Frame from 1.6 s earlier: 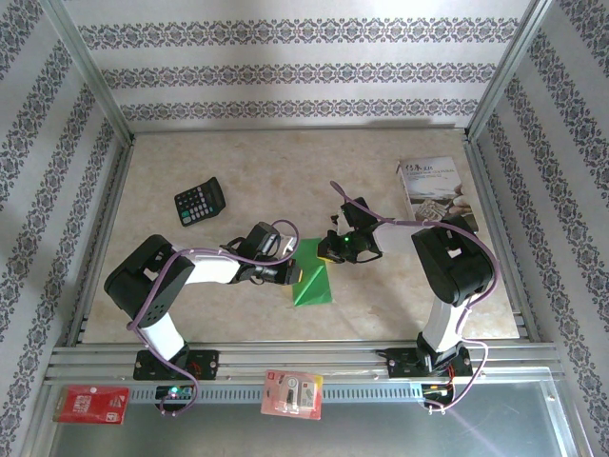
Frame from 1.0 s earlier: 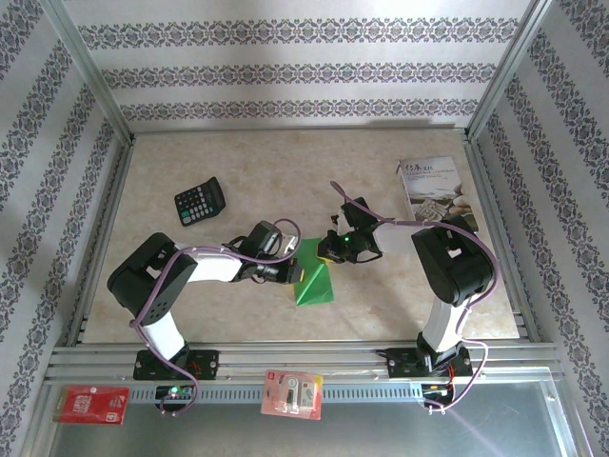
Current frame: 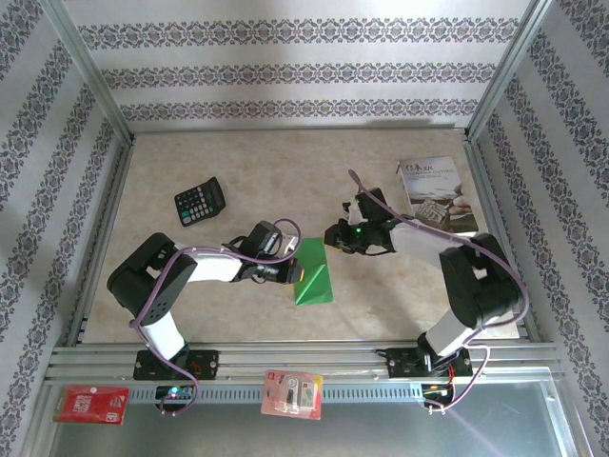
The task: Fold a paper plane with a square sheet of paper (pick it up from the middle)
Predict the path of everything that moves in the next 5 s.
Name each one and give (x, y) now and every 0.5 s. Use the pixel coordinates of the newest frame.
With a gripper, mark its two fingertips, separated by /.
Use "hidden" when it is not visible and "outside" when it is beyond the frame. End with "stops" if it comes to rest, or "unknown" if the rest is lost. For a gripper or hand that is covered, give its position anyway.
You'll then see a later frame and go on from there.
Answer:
robot's right gripper: (324, 243)/(328, 245) (308, 292)/(308, 292) (299, 296)/(299, 296) (298, 296)/(299, 296) (299, 296)/(299, 296) (299, 297)/(299, 297) (300, 303)/(300, 303) (305, 282)/(305, 282) (308, 285)/(308, 285) (311, 281)/(311, 281) (315, 275)/(315, 275)

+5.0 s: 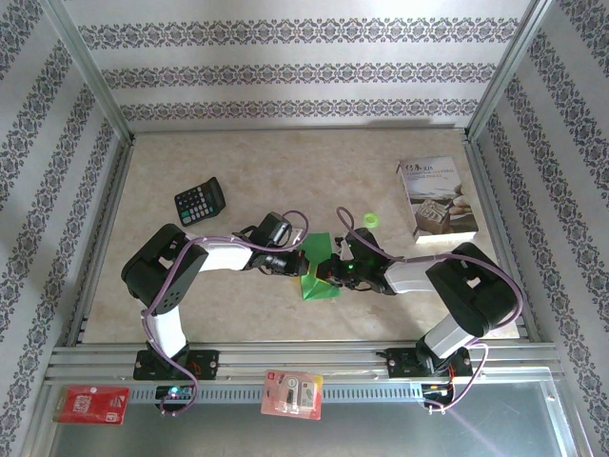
robot's left gripper: (307, 272)/(307, 272) (308, 271)/(308, 271) (308, 271)/(308, 271) (308, 271)/(308, 271) (308, 271)/(308, 271) (308, 271)/(308, 271) (308, 271)/(308, 271) (304, 266)/(309, 267) (302, 286)/(304, 286) (312, 290)/(312, 290) (307, 287)/(307, 287)
robot's right gripper: (315, 275)/(315, 275) (318, 269)/(318, 269) (321, 266)/(321, 266) (323, 264)/(323, 264) (328, 263)/(328, 263) (319, 266)/(319, 266) stops

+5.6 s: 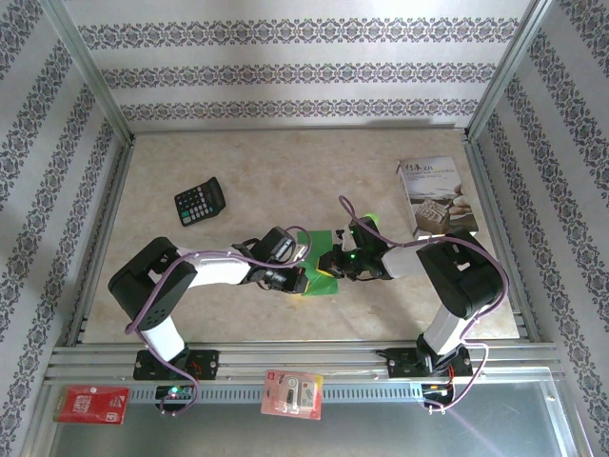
robot's right gripper: (318, 268)/(318, 268) (319, 268)/(319, 268) (319, 268)/(319, 268) (319, 268)/(319, 268) (319, 268)/(319, 268) (319, 266)/(320, 266) (313, 277)/(314, 277) (311, 282)/(311, 282) (314, 280)/(314, 280) (322, 271)/(323, 271) (338, 256)/(339, 256)

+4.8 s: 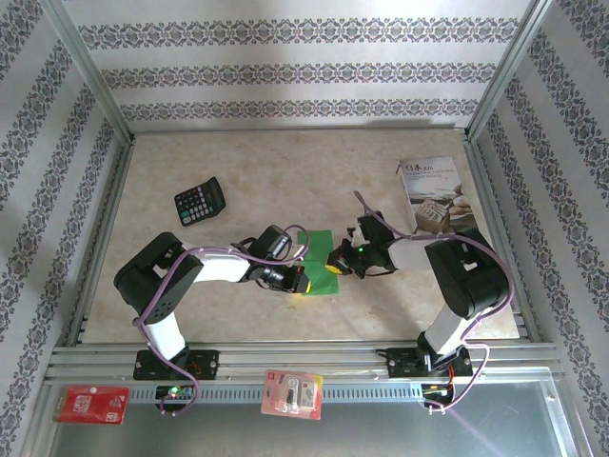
robot's left gripper: (307, 292)/(307, 292) (307, 291)/(307, 291) (307, 291)/(307, 291) (309, 287)/(312, 287) (318, 281)/(318, 281) (312, 287)/(312, 287) (305, 294)/(305, 294) (305, 281)/(305, 281) (306, 270)/(306, 270) stops
robot's right gripper: (328, 265)/(328, 265) (335, 248)/(335, 248) (321, 264)/(321, 264) (320, 264)/(320, 264) (321, 263)/(321, 263) (321, 264)/(321, 264) (321, 264)/(321, 264) (321, 264)/(321, 264) (331, 269)/(338, 271) (330, 285)/(339, 288) (325, 281)/(334, 284)

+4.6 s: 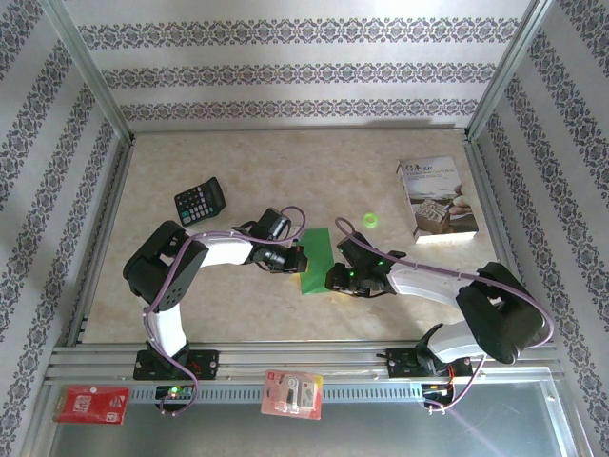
green paper: (316, 261) (316, 261) (316, 261) (316, 261) (316, 261) (316, 261) (316, 260) (316, 260) (311, 263) (304, 266) (298, 266)
robot's left gripper: (306, 270)/(306, 270) (306, 270)/(306, 270) (306, 270)/(306, 270) (306, 270)/(306, 270) (306, 270)/(306, 270) (306, 270)/(306, 270) (306, 270)/(306, 270) (306, 267)/(315, 266) (273, 233)/(284, 227) (269, 244)/(276, 239) (289, 246)/(296, 243)
robot's right gripper: (329, 285)/(339, 288) (325, 281)/(334, 284) (326, 284)/(337, 287) (319, 279)/(331, 283) (319, 268)/(333, 271) (321, 278)/(331, 281) (330, 284)/(334, 286) (340, 275)/(340, 275) (328, 252)/(328, 252) (304, 293)/(304, 293) (295, 292)/(296, 291)

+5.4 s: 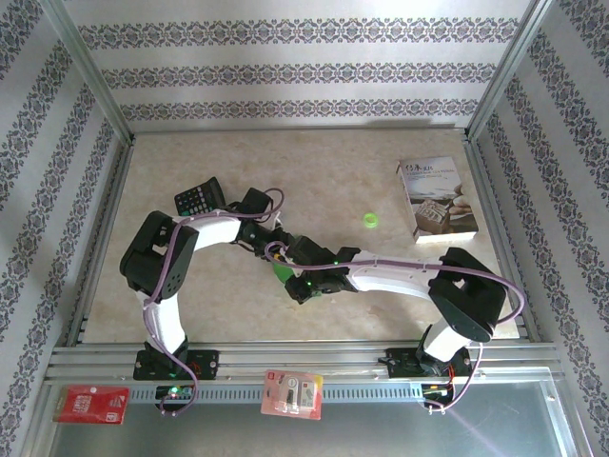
robot's right gripper: (291, 290)/(294, 288) (291, 288)/(292, 288) (299, 282)/(300, 282) (304, 275)/(305, 275) (308, 273)/(309, 272) (311, 272)/(312, 272) stops

